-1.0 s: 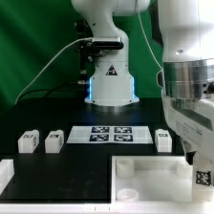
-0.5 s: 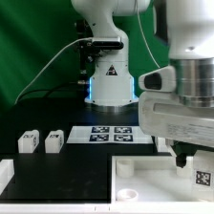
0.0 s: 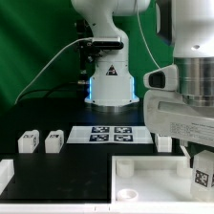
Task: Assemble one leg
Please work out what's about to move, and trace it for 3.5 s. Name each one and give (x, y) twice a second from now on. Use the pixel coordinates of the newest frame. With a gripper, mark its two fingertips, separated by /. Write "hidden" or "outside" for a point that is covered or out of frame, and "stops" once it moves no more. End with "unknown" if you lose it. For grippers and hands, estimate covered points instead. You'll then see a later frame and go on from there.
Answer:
gripper: (198, 169)/outside (201, 168)/(205, 178) (211, 168)/(208, 177) (205, 167)/outside (193, 169)/outside (186, 171)/outside (191, 171)/(208, 177) (197, 167)/(199, 176)

